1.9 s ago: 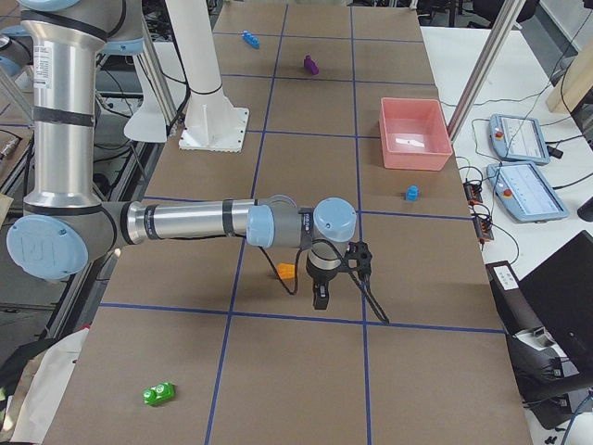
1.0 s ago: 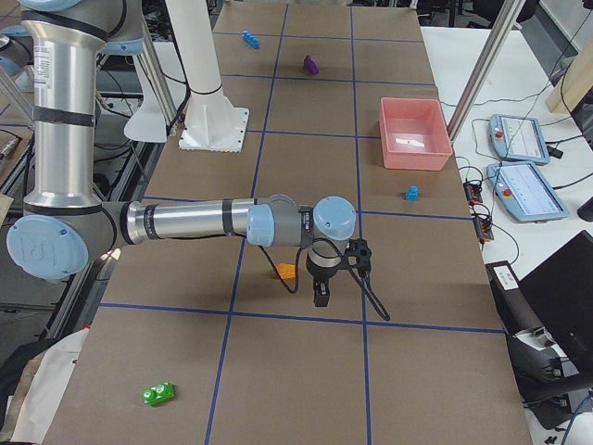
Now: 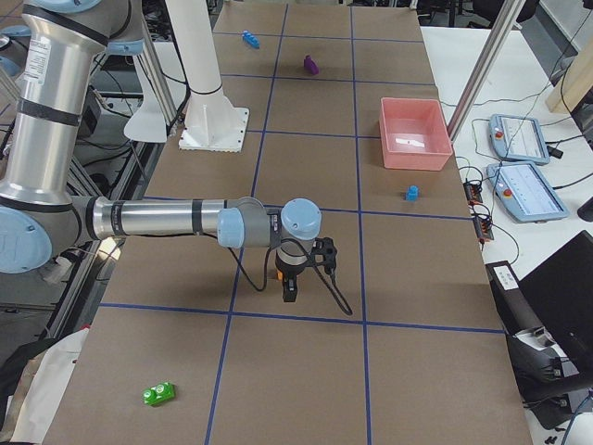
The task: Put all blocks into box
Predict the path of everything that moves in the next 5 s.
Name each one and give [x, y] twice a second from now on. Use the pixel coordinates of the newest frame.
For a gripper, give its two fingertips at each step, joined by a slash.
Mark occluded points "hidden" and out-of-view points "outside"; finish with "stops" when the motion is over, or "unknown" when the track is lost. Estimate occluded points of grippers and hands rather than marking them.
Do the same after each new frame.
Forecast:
green block: [158, 394] [158, 394] [158, 394] [158, 394] [159, 393] [165, 390] [197, 375] [294, 320] [359, 231] [399, 160] [407, 134]
robot's left gripper: outside/[341, 5] outside/[341, 5] outside/[342, 4] outside/[343, 3] outside/[344, 3] outside/[344, 3] [350, 5]/[345, 12] [343, 22]/[338, 30] [314, 30]/[306, 39] [292, 30]/[282, 36] [283, 30]/[272, 35]
robot's right gripper: [285, 267]/[287, 297] [235, 305]/[239, 337] [183, 344]/[188, 378] [163, 360]/[164, 395] [161, 367]/[161, 396] [155, 383]/[156, 396] [201, 366]/[200, 379] [302, 314]/[302, 327] [375, 222]/[375, 232] [407, 150]/[406, 158] [416, 118]/[413, 124]

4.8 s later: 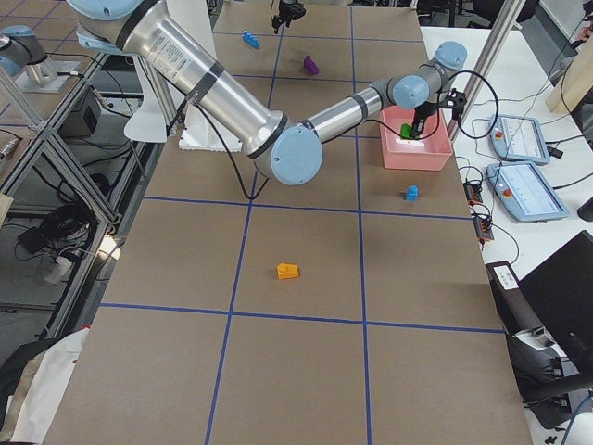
orange block: [287, 271] [287, 271] [287, 271] [287, 271] [287, 271] [287, 271] [287, 271] [287, 271] [287, 271] [290, 266] [299, 248]
long blue block: [250, 39] [250, 39] [250, 39] [250, 39] [251, 40] [255, 41] [275, 41] [298, 42] [333, 42] [367, 51] [398, 81]
robot's left gripper: [286, 29]/[275, 35] [280, 30]/[268, 35] [267, 37]/[255, 41] [260, 39]/[249, 43] [257, 41]/[250, 43] [259, 42]/[255, 44] [274, 41]/[271, 43] [305, 39]/[303, 41] [333, 36]/[330, 38] [375, 41]/[374, 44] [407, 75]/[408, 77]
robot's right gripper: [413, 126]/[412, 134] [415, 117]/[412, 124] [413, 112]/[407, 126] [418, 105]/[411, 123] [424, 122]/[415, 143] [394, 181]/[387, 205] [339, 234]/[335, 259] [303, 254]/[300, 280] [295, 255]/[292, 281] [292, 254]/[291, 277] [295, 252]/[295, 262]

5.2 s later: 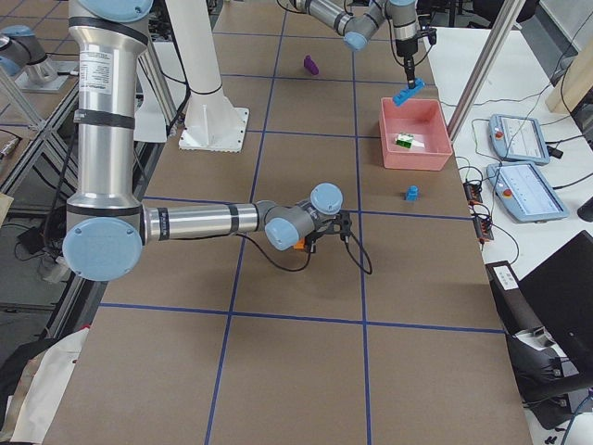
orange block: [303, 242] [370, 159] [405, 122] [413, 121] [398, 144] [397, 146] [397, 146] [397, 146] hidden hidden hidden
long blue block: [409, 92] hidden [415, 133] [414, 133] [413, 132] [413, 132] [413, 132] hidden hidden hidden hidden
purple block: [310, 65] [310, 65] [310, 65] [310, 65] [310, 65] [310, 65] [312, 64] [320, 62] [351, 53] hidden hidden
small blue block: [411, 193] [411, 193] [411, 193] [411, 193] [411, 193] [411, 193] [411, 193] [411, 193] [411, 193] [418, 180] [427, 164]
robot's left gripper: [412, 85]/[413, 88] [417, 90]/[418, 94] [392, 74]/[392, 83] [352, 56]/[346, 65] [329, 51]/[317, 60] [319, 59]/[306, 66] [311, 65]/[303, 69] [318, 62]/[313, 65] [350, 51]/[346, 54] [381, 56]/[378, 59] [415, 81]/[414, 85]
robot's right gripper: [307, 237]/[307, 246] [373, 160]/[373, 168] [414, 117]/[412, 124] [416, 117]/[413, 124] [421, 108]/[415, 126] [425, 107]/[418, 125] [432, 116]/[427, 135] [433, 154]/[430, 172] [415, 180]/[413, 197] [409, 191]/[408, 202] [416, 186]/[416, 192]

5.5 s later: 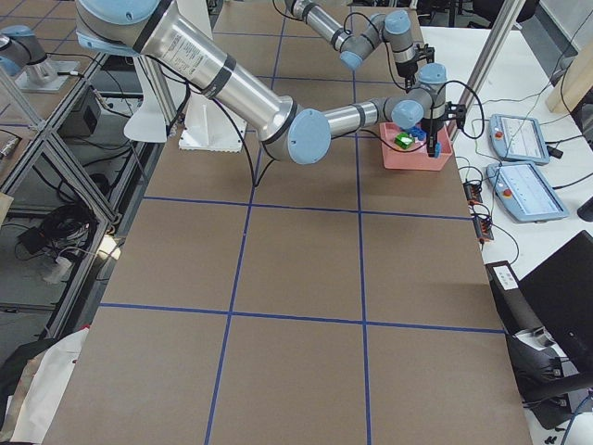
small blue block: [435, 150] [423, 149] [411, 147] [406, 147] stops
robot's left gripper: [416, 95]/[415, 103] [407, 61]/[405, 72] [394, 23]/[388, 33] [377, 8]/[370, 18] [368, 0]/[362, 9] outside/[350, 5] outside/[338, 6] outside/[330, 5] outside/[327, 6] outside/[334, 4] outside/[332, 6]
robot's right gripper: [432, 149]/[431, 156] [417, 126]/[416, 133] [409, 115]/[405, 133] [401, 131]/[397, 151] [371, 181]/[371, 204] [347, 228]/[349, 256] [340, 236]/[344, 264] [340, 239]/[344, 267] [338, 242]/[342, 271] stops

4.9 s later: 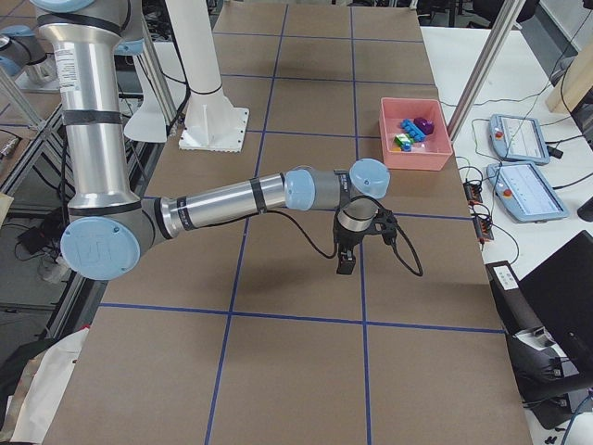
robot's right gripper: [337, 244]/[340, 272] [334, 249]/[335, 277] [337, 257]/[337, 285] [336, 259]/[335, 287] [334, 263]/[330, 292] stops

